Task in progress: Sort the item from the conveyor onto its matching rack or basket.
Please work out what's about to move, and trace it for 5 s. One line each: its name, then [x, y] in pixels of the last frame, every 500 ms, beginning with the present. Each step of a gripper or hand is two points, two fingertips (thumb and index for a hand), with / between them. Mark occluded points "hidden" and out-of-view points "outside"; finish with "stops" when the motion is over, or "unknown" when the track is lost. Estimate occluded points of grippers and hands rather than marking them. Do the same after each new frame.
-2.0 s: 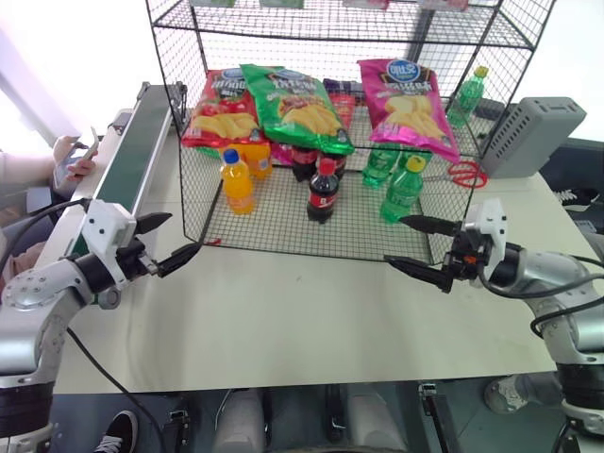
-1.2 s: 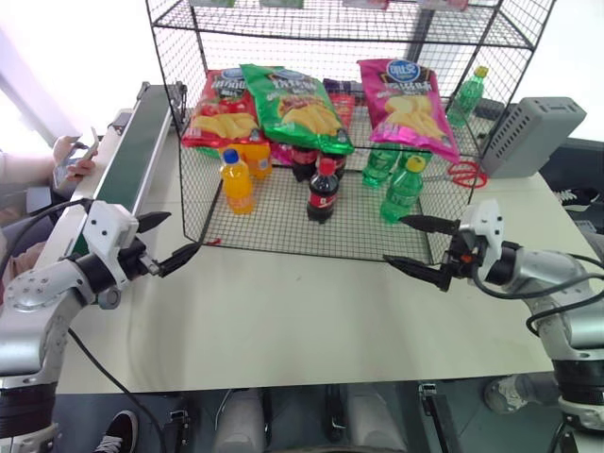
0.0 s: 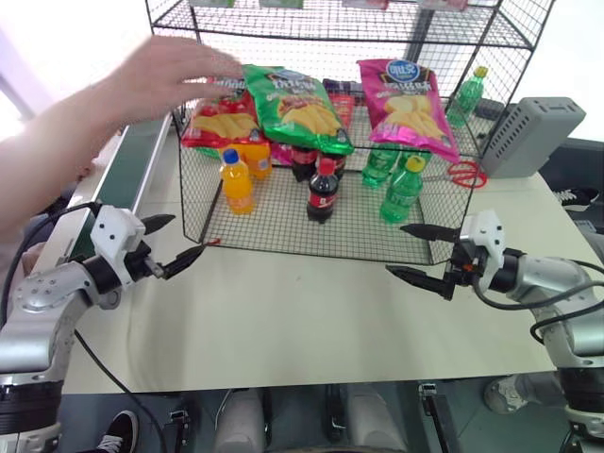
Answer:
pink chip bag: [407, 108] [407, 108] [326, 128] [107, 148] [119, 96] [151, 96] [151, 106] [138, 123] [128, 143] [117, 168] [99, 198]
left gripper: [176, 216]/[206, 245] [178, 218]/[208, 247] [180, 219]/[208, 248] [182, 218]/[210, 249] [183, 217]/[212, 248] [185, 223]/[212, 255] [183, 232]/[209, 265] [159, 243]/[188, 275] [97, 270]/[142, 299] [0, 304]/[44, 329] [0, 278]/[37, 308]
right gripper: [399, 227]/[385, 267] [399, 234]/[385, 273] [399, 231]/[384, 270] [400, 230]/[385, 268] [400, 226]/[384, 266] [398, 224]/[383, 265] [393, 221]/[379, 262] [354, 220]/[344, 262] [298, 230]/[295, 275] [288, 232]/[287, 277] [287, 241]/[281, 281]
human hand: [233, 92]/[245, 72] [378, 70]/[386, 52] [319, 90]/[340, 78] [47, 81]/[66, 67] [99, 88]/[112, 74] [163, 102]/[171, 85] [169, 103]/[174, 88] outside outside outside outside

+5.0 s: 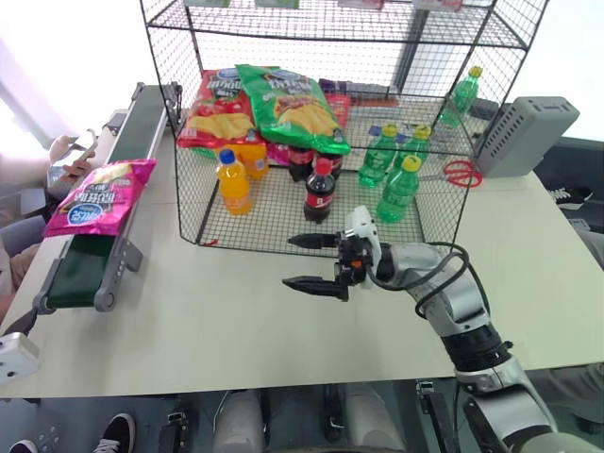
pink chip bag: [99, 198] [88, 232] [75, 268] [80, 265] [131, 253] [198, 243] [250, 226] [261, 235] [329, 189] [397, 144] [422, 125]
left gripper: [0, 278]/[37, 308] [17, 272]/[49, 309] [39, 275]/[74, 303] [61, 278]/[64, 283] [116, 270]/[120, 274] [181, 260]/[186, 264] [226, 241]/[230, 243] [232, 244]/[237, 247] [233, 226]/[243, 239] [234, 208]/[249, 231] [234, 196]/[252, 226]
right gripper: [287, 241]/[281, 281] [285, 236]/[279, 277] [288, 235]/[281, 276] [289, 232]/[281, 275] [305, 242]/[306, 278] [319, 251]/[327, 280] [316, 253]/[320, 282] [308, 270]/[309, 281] [365, 222]/[365, 231] [423, 173]/[420, 181] [456, 143]/[449, 154]

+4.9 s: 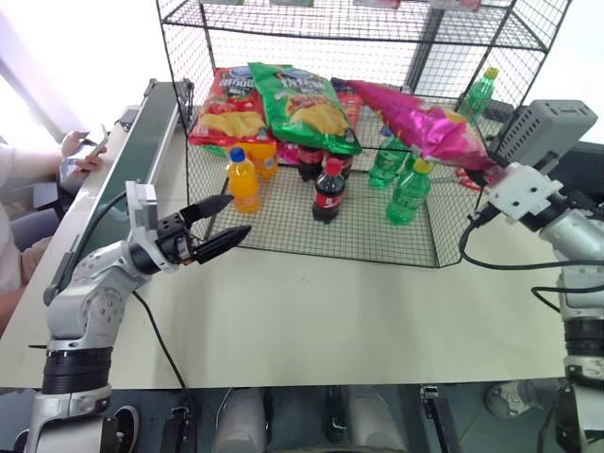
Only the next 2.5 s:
pink chip bag: [423, 126] [418, 117] [413, 108] [404, 106] stops
left gripper: [234, 196]/[252, 226] [234, 195]/[254, 226] [235, 195]/[256, 226] [234, 196]/[257, 227] [232, 198]/[256, 230] [220, 200]/[245, 231]
right gripper: [455, 148]/[451, 155] [459, 124]/[440, 150] [463, 100]/[430, 145] [457, 93]/[423, 147] [444, 109]/[411, 162] [440, 119]/[408, 167]

